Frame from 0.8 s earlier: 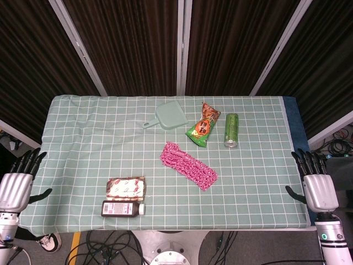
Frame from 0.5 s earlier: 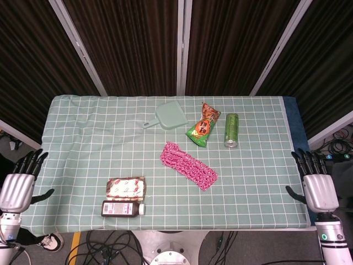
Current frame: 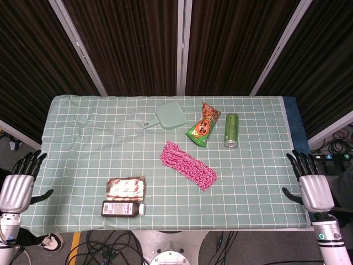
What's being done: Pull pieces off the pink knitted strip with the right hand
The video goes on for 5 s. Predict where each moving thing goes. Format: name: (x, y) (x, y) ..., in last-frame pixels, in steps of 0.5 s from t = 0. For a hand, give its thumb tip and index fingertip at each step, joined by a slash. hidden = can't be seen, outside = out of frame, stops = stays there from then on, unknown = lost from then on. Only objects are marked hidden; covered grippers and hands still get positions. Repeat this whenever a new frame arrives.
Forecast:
pink patterned piece: (207, 179) (207, 179) (207, 179) (207, 179) (207, 179) (207, 179) (207, 179) (213, 178) (223, 177) (235, 176) (241, 176)
left robot hand: (53, 190)/(46, 153) (52, 190)/(45, 153) (48, 190)/(39, 153) (43, 190)/(33, 153) (42, 190)/(32, 153) (42, 191)/(32, 154) (41, 190)/(31, 153) (42, 190)/(31, 153) (44, 190)/(34, 153) (45, 190)/(35, 153) (45, 190)/(36, 152)
right robot hand: (282, 188)/(287, 154) (275, 187)/(275, 154) (250, 190)/(238, 163) (230, 195)/(217, 176) (225, 197)/(214, 180) (223, 196)/(211, 178) (218, 197)/(207, 179) (225, 196)/(213, 178) (235, 195)/(224, 177) (247, 196)/(236, 177) (252, 195)/(242, 176)

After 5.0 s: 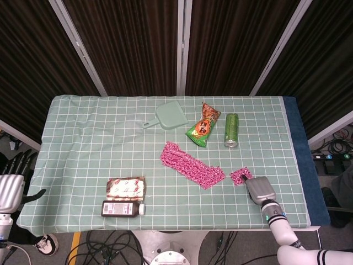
pink patterned piece: (213, 177) (213, 177) (213, 178) (212, 180) (212, 182) (211, 182) (206, 190) (197, 196) (189, 200) (185, 200) (185, 200)
left robot hand: (45, 190)/(36, 152) (43, 189)/(34, 152) (42, 191)/(33, 153) (41, 189)/(31, 152) (40, 189)/(30, 151) (40, 189)/(30, 152) (40, 190)/(29, 152) (38, 189)/(26, 152) (34, 188)/(22, 151) (32, 188)/(19, 150) (36, 188)/(23, 151)
right robot hand: (252, 195)/(242, 176) (236, 192)/(226, 173) (229, 192)/(219, 174) (227, 198)/(216, 180) (227, 198)/(216, 179) (227, 197)/(216, 179) (223, 205)/(211, 187) (216, 211)/(202, 193) (209, 214)/(194, 197) (206, 210)/(191, 192) (239, 186)/(226, 162)

